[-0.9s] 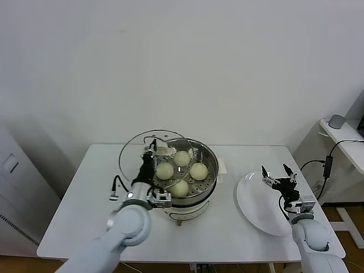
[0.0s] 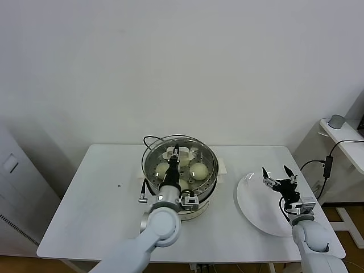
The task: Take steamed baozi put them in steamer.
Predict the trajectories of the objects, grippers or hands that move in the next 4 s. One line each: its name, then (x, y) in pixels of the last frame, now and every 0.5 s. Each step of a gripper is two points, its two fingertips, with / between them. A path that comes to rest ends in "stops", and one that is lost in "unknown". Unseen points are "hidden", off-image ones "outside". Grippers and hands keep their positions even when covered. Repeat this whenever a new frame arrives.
robot's left gripper: (175, 146)/(175, 147) (180, 150)/(180, 151) (179, 152)/(179, 154) (171, 148)/(174, 160) (154, 137)/(171, 155) (104, 137)/(128, 143) (86, 165)/(108, 167) (86, 179)/(108, 180) (88, 181)/(109, 182)

